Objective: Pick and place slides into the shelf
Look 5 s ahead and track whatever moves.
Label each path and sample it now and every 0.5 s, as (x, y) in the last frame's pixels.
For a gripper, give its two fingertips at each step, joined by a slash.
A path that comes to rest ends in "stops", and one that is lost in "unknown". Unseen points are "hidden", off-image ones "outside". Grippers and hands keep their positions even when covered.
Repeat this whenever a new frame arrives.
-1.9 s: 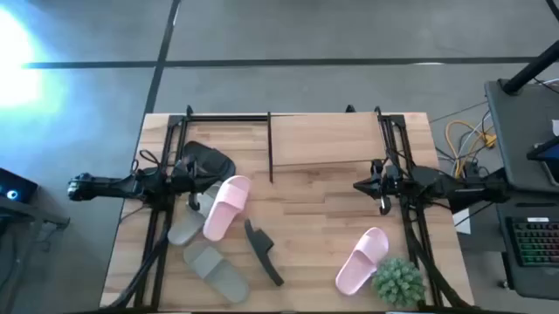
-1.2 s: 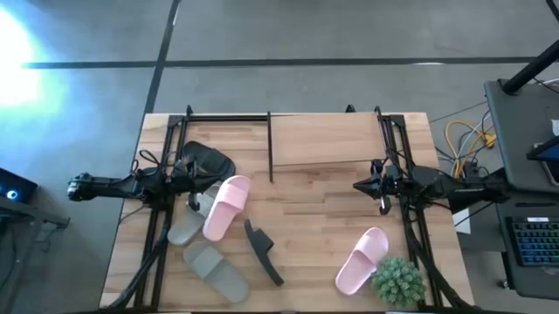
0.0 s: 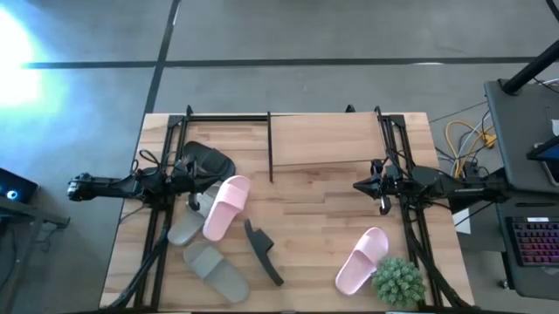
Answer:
robot's right gripper: (353, 186)/(353, 185) (355, 182)/(355, 182) (371, 164)/(371, 164) (360, 172)/(360, 172) (329, 181)/(329, 181) (306, 183)/(306, 183) (293, 193)/(293, 193) (312, 203)/(314, 199) (337, 224)/(343, 215) (356, 243)/(362, 232) (368, 261)/(374, 251)

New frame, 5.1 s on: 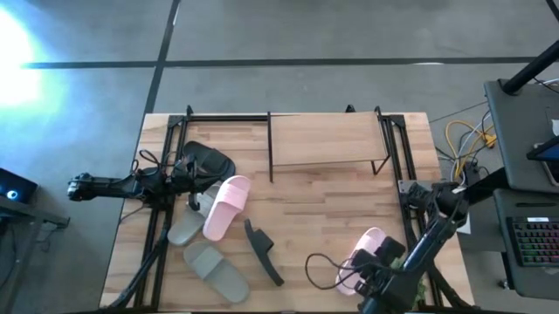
pink slide: (362, 261) (362, 261) (361, 260) (360, 258) (360, 257) hidden hidden (361, 210) (362, 209) stops
robot's right gripper: (369, 263)/(375, 253) (366, 265)/(372, 255) (361, 256)/(365, 246) (366, 247)/(371, 238) (372, 247)/(375, 242) (363, 233)/(363, 233) (355, 209)/(355, 209) (362, 194)/(362, 194) (360, 191)/(360, 190) (363, 194)/(363, 190) (358, 203)/(364, 196)

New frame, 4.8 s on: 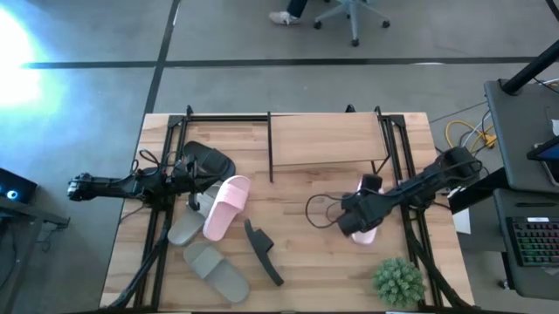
robot's left gripper: (222, 179)/(222, 180) (222, 179)/(222, 180) (222, 179)/(222, 180) (222, 179)/(222, 180) (222, 179)/(222, 180) (222, 179)/(222, 180) (222, 179)/(222, 180) (222, 179)/(222, 179) (215, 171)/(215, 171) (212, 163)/(212, 163) (224, 188)/(224, 189)
robot's right gripper: (363, 201)/(365, 192) (363, 215)/(368, 214) (391, 218)/(391, 218) (385, 217)/(386, 217) (375, 204)/(375, 204) (366, 212)/(366, 212) (309, 212)/(312, 209) (300, 208)/(310, 202) (300, 204)/(309, 199) stops

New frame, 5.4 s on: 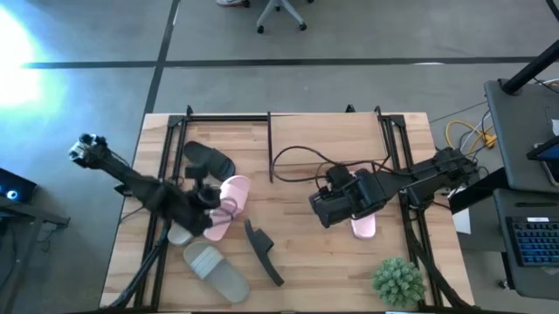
pink slide: (226, 208) (226, 208) (226, 208) (227, 207) (230, 205) (235, 201) (240, 196) (241, 196) (241, 196) (240, 200) (246, 210)
robot's left gripper: (221, 192)/(221, 192) (220, 211)/(221, 219) (221, 196)/(225, 206) (219, 194)/(223, 203) (226, 190)/(228, 197) (235, 190)/(235, 190) (238, 186)/(239, 190) (239, 185)/(242, 194) (243, 182)/(244, 186) (234, 180)/(234, 181) (244, 192)/(244, 192)
robot's right gripper: (323, 187)/(334, 182) (325, 186)/(335, 179) (331, 180)/(341, 174) (333, 179)/(343, 173) (332, 179)/(343, 174) (332, 179)/(343, 175) stops

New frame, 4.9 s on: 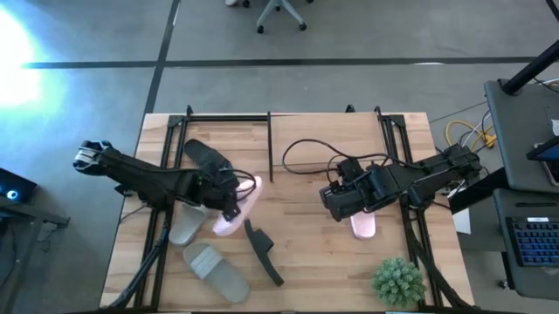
pink slide: (238, 206) (277, 225) (310, 228) (313, 227) (314, 227) (316, 227) (319, 221) stops
robot's left gripper: (236, 189)/(236, 189) (275, 206)/(275, 206) (306, 209)/(306, 209) (309, 208)/(314, 218) (294, 221)/(296, 233) (297, 230)/(297, 231) (314, 218)/(315, 218) (315, 221)/(315, 221) (288, 222)/(289, 222) (295, 229)/(295, 229) (282, 227)/(282, 227)
robot's right gripper: (334, 183)/(344, 178) (339, 180)/(347, 176) (352, 193)/(358, 189) (353, 205)/(359, 200) (354, 205)/(360, 201) (355, 206)/(360, 202) (355, 207)/(361, 203) (357, 210)/(363, 207) (350, 242)/(352, 241) (341, 237)/(341, 237) (339, 224)/(339, 224)

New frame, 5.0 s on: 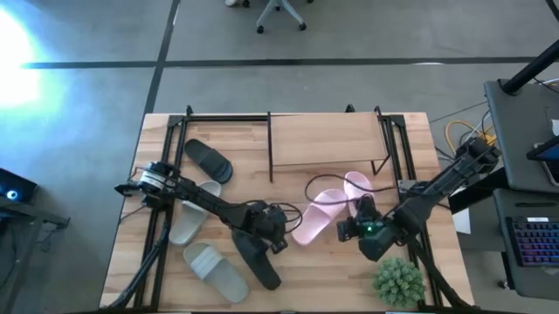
pink slide: (320, 217) (320, 217) (321, 217) (323, 217) (327, 217) (333, 218) (331, 218) (334, 216) stops
robot's left gripper: (282, 227)/(282, 227) (285, 227)/(285, 227) (287, 226)/(287, 226) (293, 223)/(293, 223) (310, 229)/(311, 230) (325, 224)/(325, 225) (315, 229)/(315, 229) (322, 213)/(322, 213) (313, 226)/(313, 226) (292, 222)/(292, 222) (272, 206)/(272, 206)
robot's right gripper: (339, 224)/(339, 224) (340, 228)/(340, 228) (333, 219)/(333, 219) (330, 217)/(330, 217) (346, 209)/(346, 209) (347, 206)/(347, 206) (349, 213)/(349, 213) (350, 214)/(350, 214) (352, 218)/(352, 218) (365, 243)/(365, 243) (363, 243)/(363, 243)

